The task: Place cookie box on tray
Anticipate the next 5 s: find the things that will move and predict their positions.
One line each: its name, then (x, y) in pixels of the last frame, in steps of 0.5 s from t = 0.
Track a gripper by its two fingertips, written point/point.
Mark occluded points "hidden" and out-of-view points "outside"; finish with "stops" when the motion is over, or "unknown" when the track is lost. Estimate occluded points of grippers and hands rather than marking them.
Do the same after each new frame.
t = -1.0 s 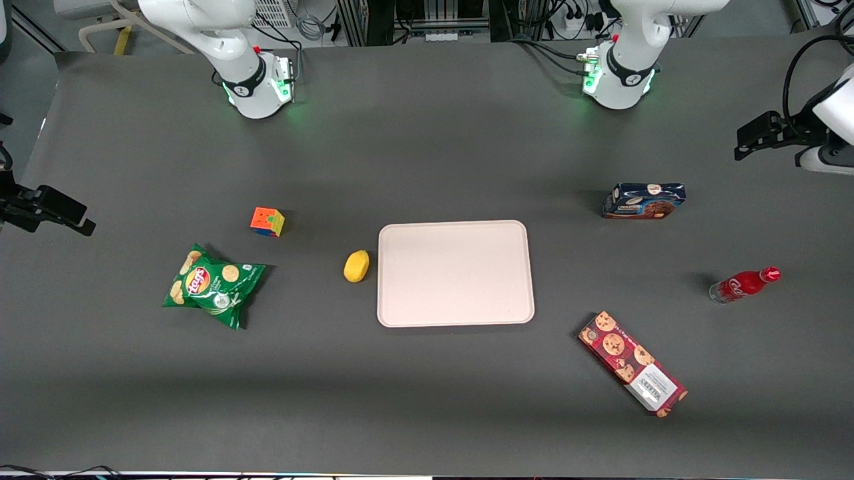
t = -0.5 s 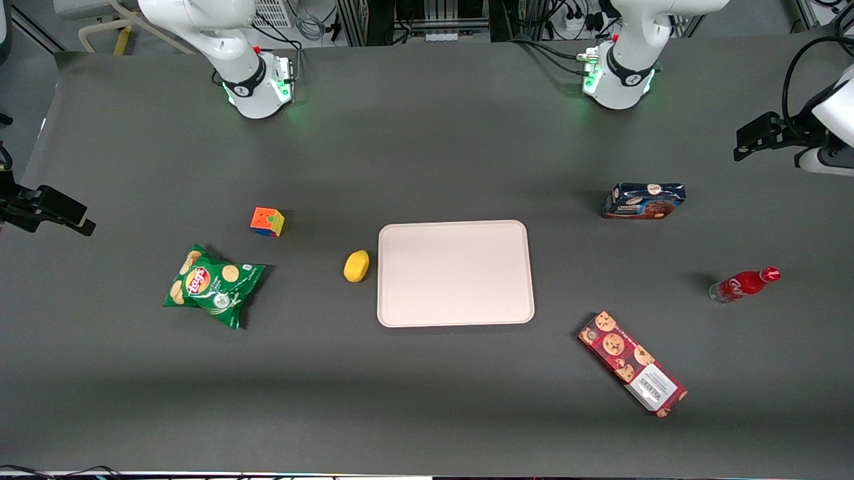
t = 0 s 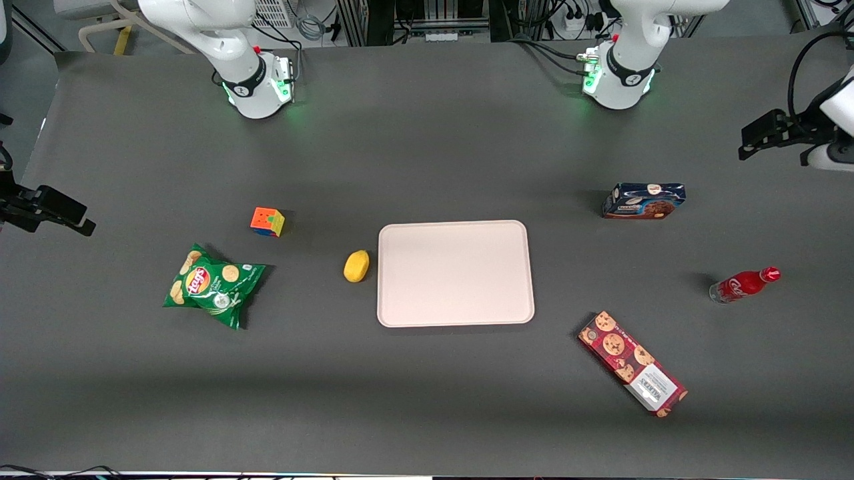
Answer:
blue cookie box: (645, 200) (645, 200) (645, 200) (645, 200) (645, 200) (644, 200) (643, 200) (649, 207) (682, 187) (647, 167) (552, 237)
right gripper: (741, 155)/(743, 135) (819, 71)/(823, 52) outside (717, 135)/(722, 92) (673, 176)/(673, 149) (665, 204)/(662, 186) (655, 206)/(658, 191) (662, 213)/(669, 197) (691, 195)/(702, 177) (647, 173)/(655, 157) (544, 240)/(560, 235)

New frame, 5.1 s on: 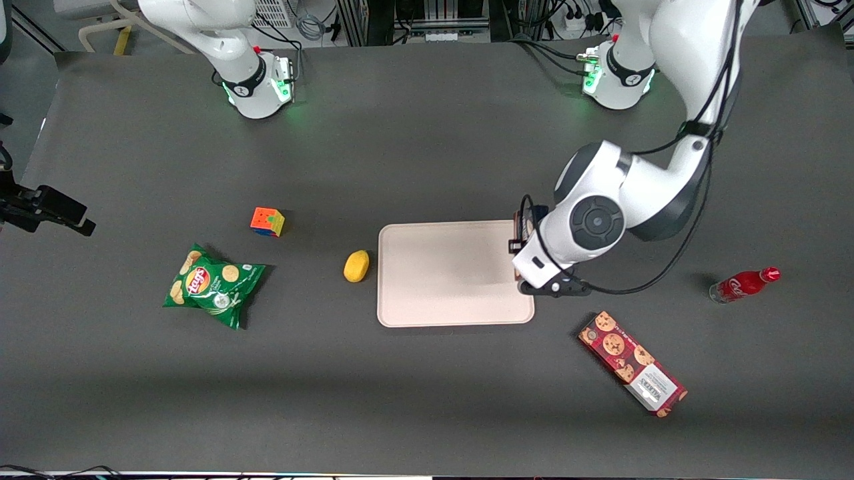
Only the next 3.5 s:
blue cookie box: (532, 251) (523, 260) stops
right gripper: (523, 253)/(540, 251) (514, 261)/(533, 258) (511, 263)/(534, 261) (517, 263)/(540, 257) (595, 220)/(605, 205) (755, 113)/(758, 91) (734, 131)/(735, 111) (741, 133)/(743, 112)

